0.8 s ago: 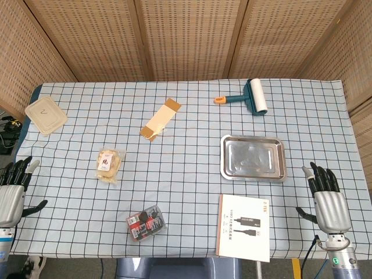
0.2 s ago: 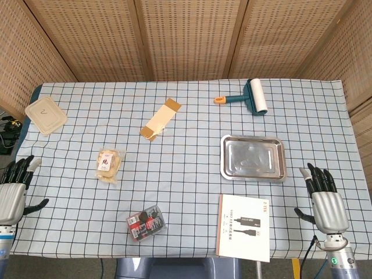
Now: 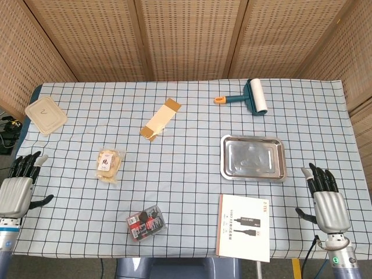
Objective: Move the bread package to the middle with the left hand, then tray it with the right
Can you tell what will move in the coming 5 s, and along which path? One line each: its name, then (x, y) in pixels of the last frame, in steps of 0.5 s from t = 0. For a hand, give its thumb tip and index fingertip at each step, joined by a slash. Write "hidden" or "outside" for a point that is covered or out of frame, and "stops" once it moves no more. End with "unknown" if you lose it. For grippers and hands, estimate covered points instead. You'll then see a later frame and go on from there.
bread in clear plastic package: (109, 165) (109, 165) (109, 165) (109, 163) (117, 154) (163, 154) (198, 158) stops
left hand: (53, 196)/(47, 156) (77, 178)/(81, 141) (91, 177)/(99, 143) (101, 174)/(112, 144) (108, 163)/(118, 140) (153, 162)/(166, 138) (182, 162)/(196, 133) (141, 161)/(150, 125) (64, 176)/(61, 136) (48, 187)/(39, 147) (47, 188)/(37, 147)
right hand: (296, 209)/(302, 169) (298, 208)/(305, 166) (300, 206)/(307, 165) (301, 205)/(309, 165) (301, 205)/(310, 164) (309, 201)/(321, 161) (316, 200)/(331, 160) (310, 202)/(322, 162) (296, 203)/(301, 162) (244, 194)/(238, 155) (211, 183)/(201, 146)

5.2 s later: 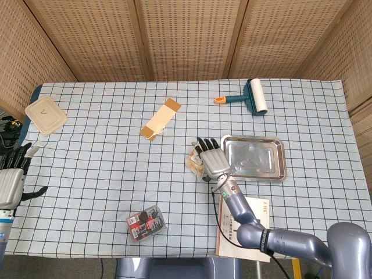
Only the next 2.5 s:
bread in clear plastic package: (200, 160) (197, 162) (196, 159) (227, 153) (248, 155) (250, 158)
right hand: (203, 178)/(192, 143) (200, 175)/(191, 149) (200, 170)/(191, 146) (231, 164)/(227, 139) (250, 163)/(249, 132) (262, 170)/(263, 132)

